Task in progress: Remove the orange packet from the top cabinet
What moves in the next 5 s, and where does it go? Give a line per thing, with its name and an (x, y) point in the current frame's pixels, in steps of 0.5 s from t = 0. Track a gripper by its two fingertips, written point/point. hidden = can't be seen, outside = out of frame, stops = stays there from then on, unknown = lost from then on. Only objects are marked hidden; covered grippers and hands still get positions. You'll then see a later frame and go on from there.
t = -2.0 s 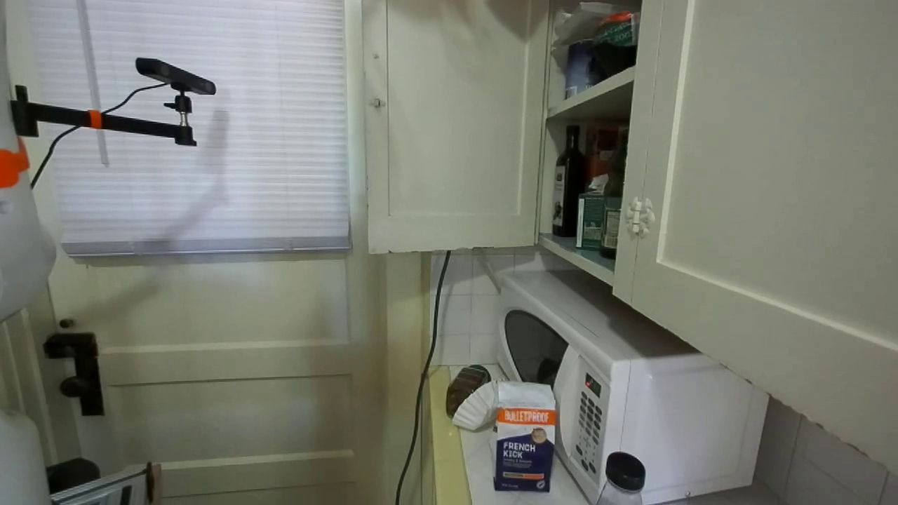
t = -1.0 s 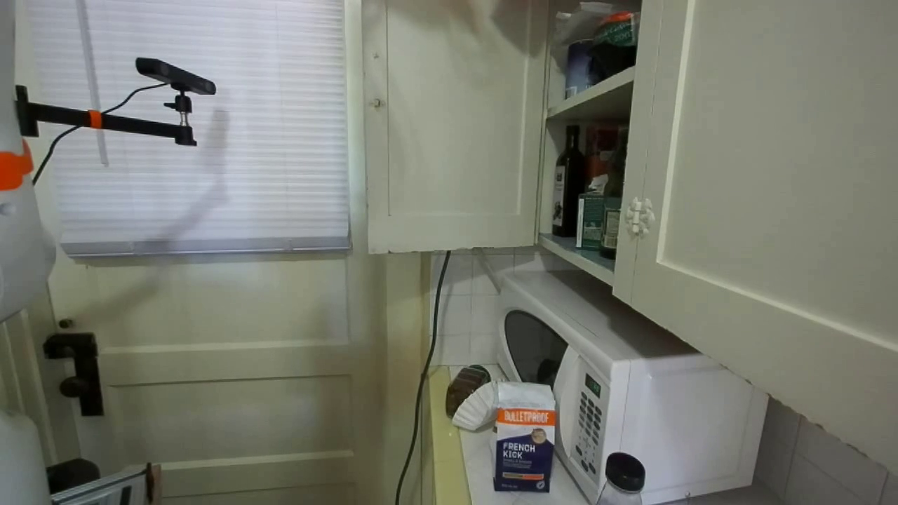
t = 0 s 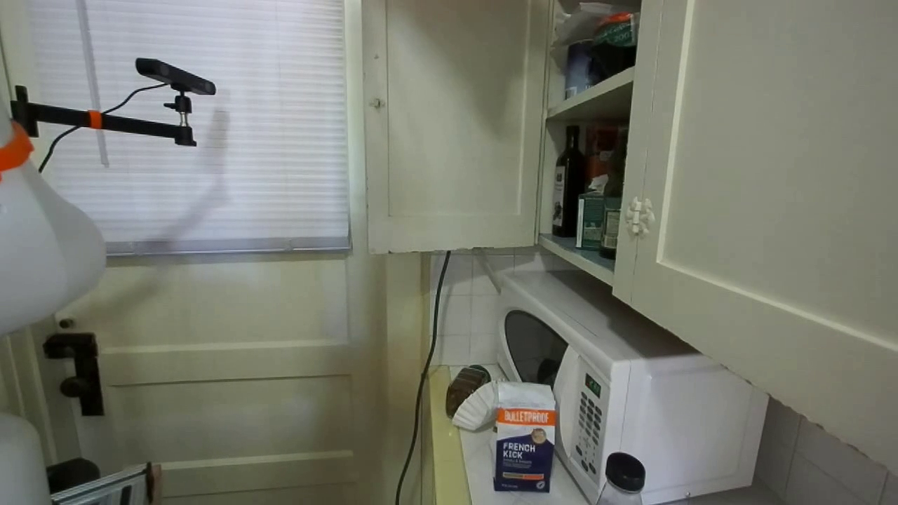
orange packet: hidden hidden hidden (483, 0) (479, 0) (448, 8) (449, 76) (453, 109) (477, 165) (492, 213) (493, 243)
gripper: outside outside outside outside outside outside (456, 41)/(456, 41) (462, 80)/(462, 80) (490, 119)/(490, 119) (493, 203)/(493, 203) (499, 225)/(498, 225)

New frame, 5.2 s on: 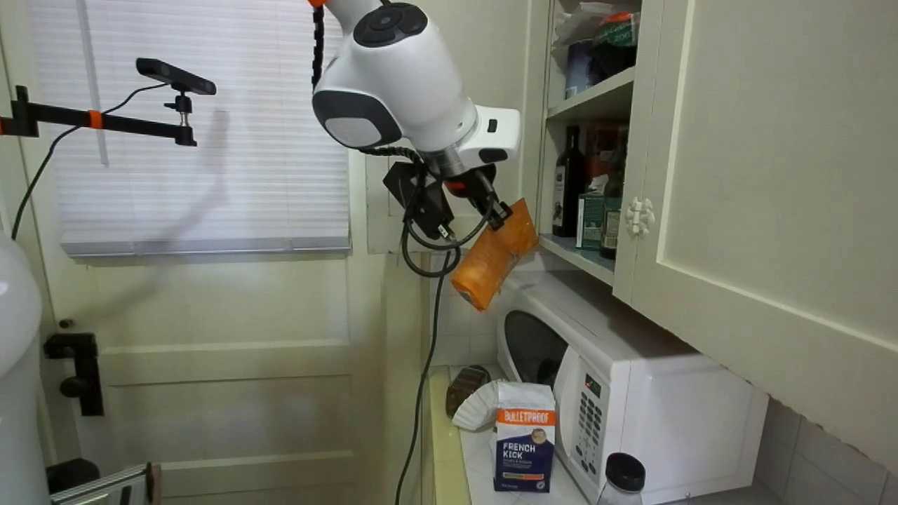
orange packet: (494, 255) (494, 258) (502, 275) (493, 320) (497, 344) (507, 351) (518, 354) (512, 368) (505, 383) (497, 390) (492, 391)
gripper: (497, 227)/(497, 226) (498, 229)/(498, 229) (502, 247)/(502, 247) (495, 294)/(495, 294) (495, 314)/(495, 314) (504, 315)/(504, 315) (519, 311)/(519, 311) (512, 326)/(512, 326) (507, 344)/(507, 344) (512, 349)/(502, 341) (527, 351)/(496, 328)

